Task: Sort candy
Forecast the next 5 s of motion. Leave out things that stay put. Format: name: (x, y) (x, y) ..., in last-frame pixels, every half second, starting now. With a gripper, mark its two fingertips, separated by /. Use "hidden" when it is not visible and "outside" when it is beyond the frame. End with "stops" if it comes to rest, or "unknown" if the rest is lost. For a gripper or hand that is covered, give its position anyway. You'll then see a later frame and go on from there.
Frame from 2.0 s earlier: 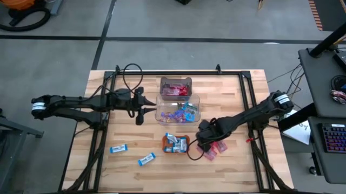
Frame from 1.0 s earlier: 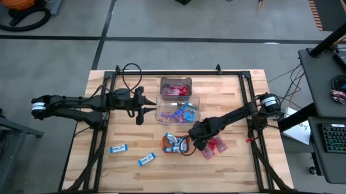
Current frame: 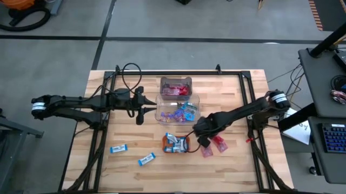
red-pink candy packet: (211, 134) hidden (182, 87) (179, 84) (179, 85) (177, 87) (176, 89) stops
robot's right gripper: (208, 134)/(209, 133) (197, 112)/(197, 111) (178, 81)/(178, 81) (177, 80)/(178, 78) (178, 79)/(179, 78) (178, 83)/(179, 81) (178, 84)/(180, 80) (178, 119)/(177, 113) (178, 139)/(178, 137) (175, 135)/(175, 135) (171, 134)/(171, 134)

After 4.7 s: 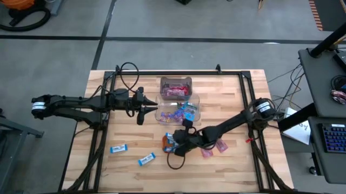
blue and white candy bar: (146, 159) (146, 159) (146, 159) (146, 159) (146, 159) (146, 159) (146, 159) (146, 159) (146, 158) (147, 154) (148, 146)
robot's left gripper: (157, 105)/(158, 108) (158, 105)/(158, 108) (158, 105)/(158, 108) (158, 105)/(158, 108) (158, 106)/(158, 109) (149, 133)/(148, 136) (139, 145)/(139, 148) (141, 153)/(142, 160) (146, 155)/(147, 162) (146, 157)/(146, 158) (146, 150)/(146, 150)
robot's right gripper: (173, 135)/(173, 135) (171, 135)/(171, 135) (170, 136)/(170, 136) (170, 137)/(170, 137) (168, 139)/(168, 139) (179, 134)/(179, 134) (188, 127)/(188, 127) (190, 127)/(190, 127) (191, 127)/(191, 127) (191, 127)/(191, 127) (199, 128)/(199, 127)

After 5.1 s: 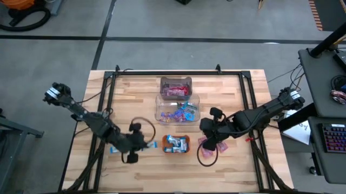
blue and white candy bar: (148, 145) (164, 138) (173, 139) stops
robot's left gripper: (148, 146)/(148, 147) (163, 136)/(163, 136) (172, 140)/(172, 141) (175, 142)/(175, 144) (174, 140)/(174, 146) (165, 133)/(164, 139) (154, 128)/(153, 134) (149, 122)/(148, 129) stops
robot's right gripper: (201, 129)/(201, 129) (206, 134)/(206, 134) (211, 137)/(211, 136) (212, 137)/(212, 137) (213, 137)/(213, 137) (218, 144)/(218, 144) (225, 141)/(225, 141) (217, 142)/(220, 140) (215, 142)/(220, 139) (216, 142)/(219, 140) (218, 140)/(218, 140)

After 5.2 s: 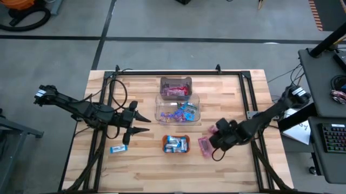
pink candy packet: (217, 134) (208, 109) (191, 91) (186, 82) (182, 85) (178, 88) stops
robot's left gripper: (151, 122)/(150, 129) (151, 122)/(150, 129) (152, 124)/(151, 130) (154, 124)/(153, 130) (155, 122)/(154, 128) (155, 122)/(155, 129) (152, 124)/(152, 130) (134, 144)/(134, 149) (120, 152)/(120, 157) (118, 145)/(119, 150) (119, 146)/(119, 149)
robot's right gripper: (215, 134)/(215, 134) (206, 107)/(206, 107) (191, 89)/(191, 88) (186, 79)/(186, 79) (182, 81)/(184, 79) (182, 83)/(186, 79) (182, 89)/(186, 85) (185, 100)/(187, 96) (183, 107)/(186, 103) stops

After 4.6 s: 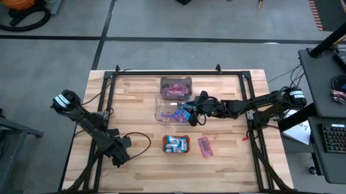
blue and white candy bar: hidden hidden (130, 142) (141, 141) (157, 139) (168, 138) (172, 138) (173, 137) (176, 140) stops
robot's left gripper: (118, 145)/(119, 150) (119, 147)/(119, 148) (126, 145)/(126, 146) (143, 139)/(143, 140) (159, 138)/(159, 138) (172, 138)/(172, 138) (176, 138)/(176, 138) (176, 137)/(176, 138) (176, 141)/(176, 142) (175, 139)/(175, 145) (173, 136)/(171, 142)
robot's right gripper: (183, 107)/(186, 103) (183, 110)/(185, 106) (191, 116)/(192, 112) (215, 132)/(216, 128) (220, 134)/(222, 130) (219, 131)/(220, 127) (217, 133)/(219, 129) (216, 134)/(218, 131) (215, 134)/(218, 131) (215, 134)/(217, 131) (212, 136)/(214, 133)

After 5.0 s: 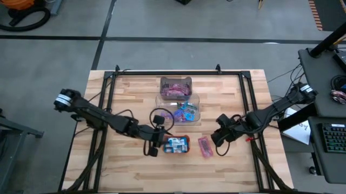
pink candy packet: (205, 147) (205, 147) (205, 147) hidden hidden hidden hidden (210, 142) hidden hidden (213, 143)
robot's left gripper: (173, 136)/(171, 142) (159, 128)/(158, 134) (154, 122)/(152, 128) stops
robot's right gripper: (212, 136)/(214, 133) (207, 144)/(210, 142) (205, 145)/(209, 142) (202, 151)/(209, 146) (205, 150)/(209, 147) (209, 147)/(209, 147) (210, 135)/(210, 135) (210, 130)/(211, 130) (212, 143)/(215, 138) (213, 148)/(216, 141) (215, 144)/(216, 142)

